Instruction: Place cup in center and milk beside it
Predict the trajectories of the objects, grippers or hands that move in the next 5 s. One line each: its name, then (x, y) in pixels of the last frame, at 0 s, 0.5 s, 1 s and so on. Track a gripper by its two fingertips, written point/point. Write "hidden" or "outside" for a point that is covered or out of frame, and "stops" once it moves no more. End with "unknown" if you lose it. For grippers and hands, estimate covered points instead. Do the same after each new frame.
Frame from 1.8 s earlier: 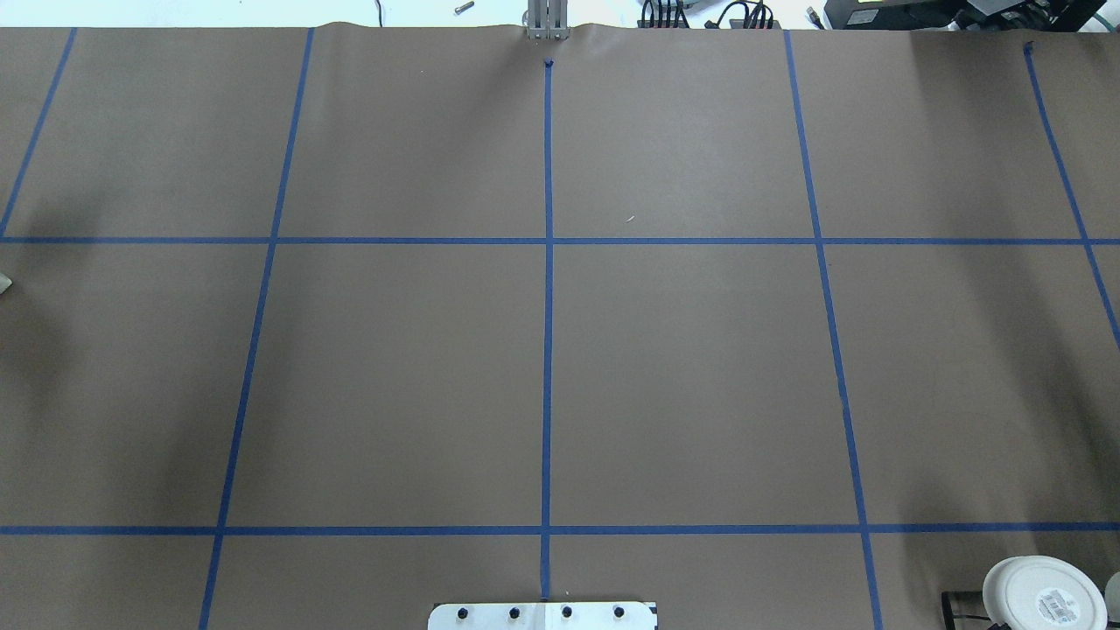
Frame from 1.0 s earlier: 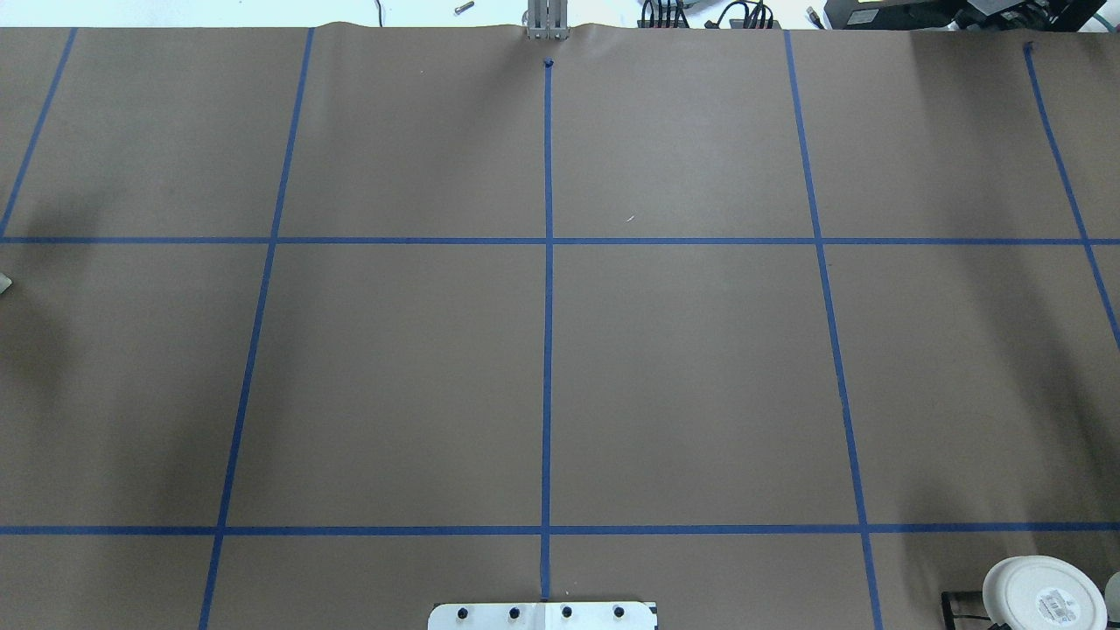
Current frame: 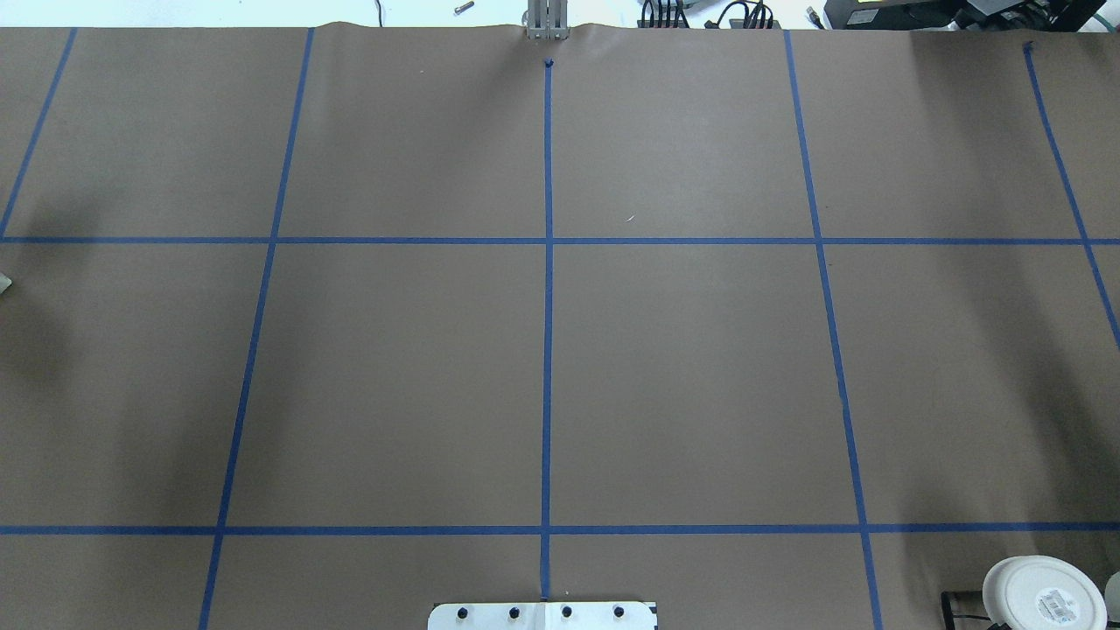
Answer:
white mug: hidden hidden hidden hidden hidden (1103, 245) (974, 218) (831, 226) (698, 255) (628, 270) hidden
right gripper: outside outside outside outside outside outside (913, 191)/(927, 196) (819, 213)/(833, 217) (680, 245)/(694, 248) (572, 282)/(586, 283) (524, 299)/(542, 298)

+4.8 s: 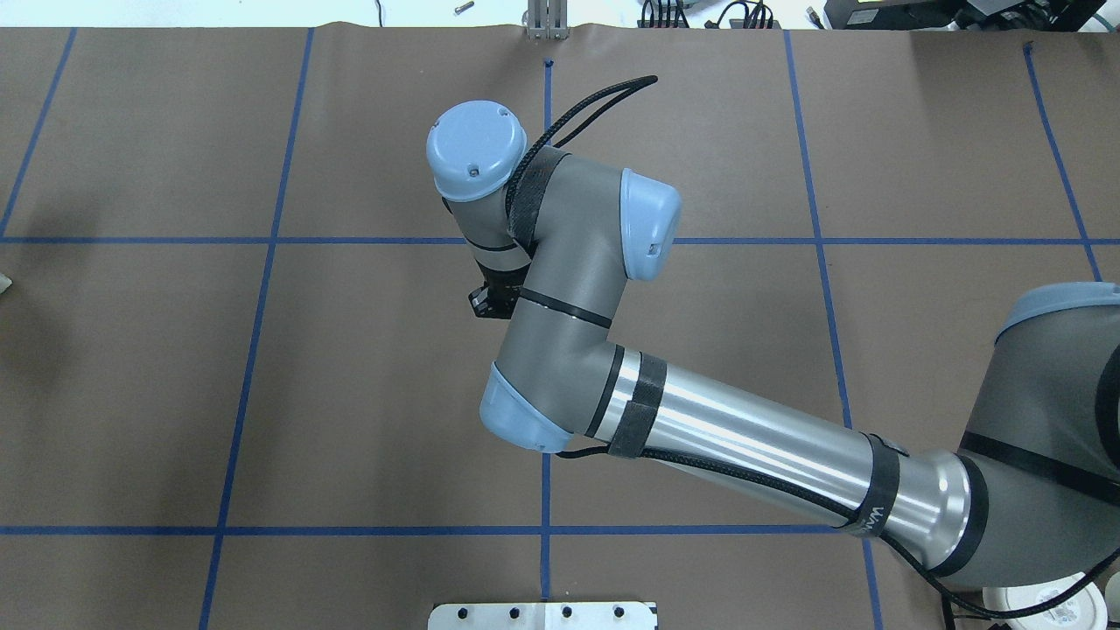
right gripper: (525, 308)/(539, 308) (522, 284)/(548, 281) (519, 260)/(557, 255) (590, 231)/(635, 225) (884, 188)/(922, 189) (1083, 159)/(1117, 164) outside outside outside outside outside

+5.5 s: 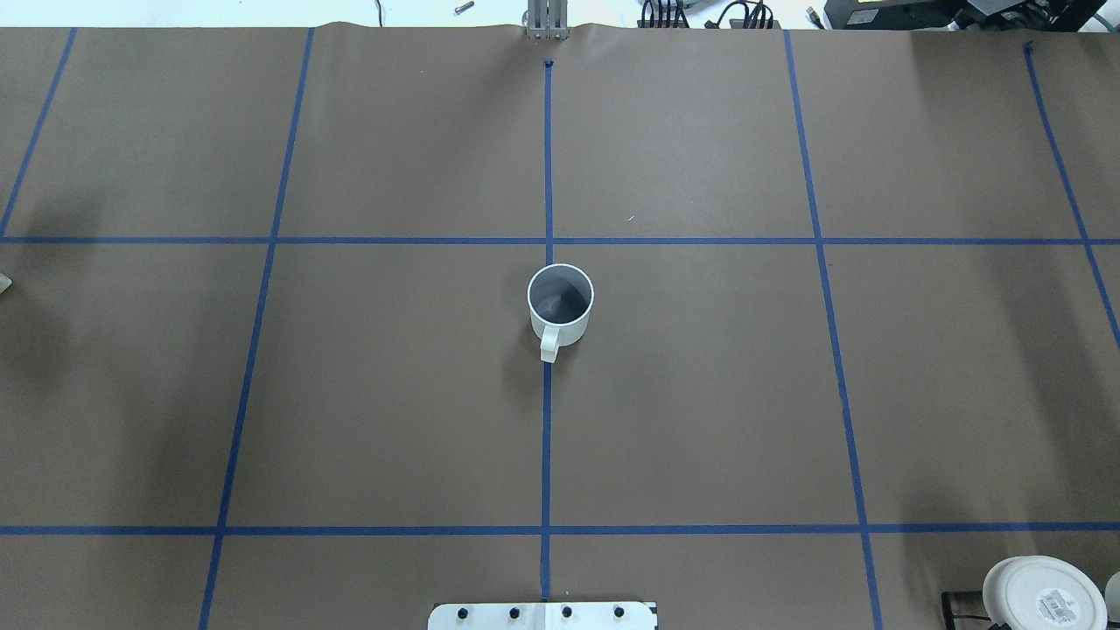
blue and white milk carton: (3, 282) (3, 282) (3, 282) (3, 282) (11, 283) (25, 246) (88, 225) (246, 259) (362, 285) (427, 297) (487, 308)
left gripper: outside outside outside outside outside outside (72, 171)/(87, 170) (205, 202)/(222, 201) (333, 230)/(350, 230) (409, 247)/(425, 246) (478, 262)/(494, 261)

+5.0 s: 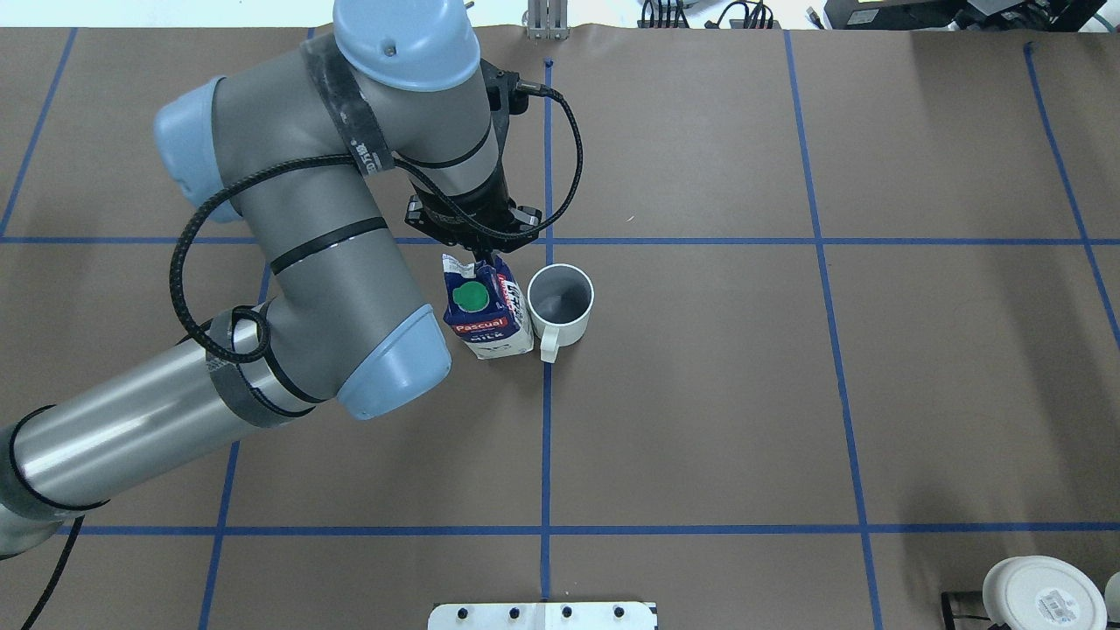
left gripper: (478, 263)/(493, 261) (480, 262)/(497, 260) (483, 261)/(500, 259) (478, 251)/(528, 256) (419, 202)/(499, 212) (215, 151)/(276, 170) outside outside outside outside outside

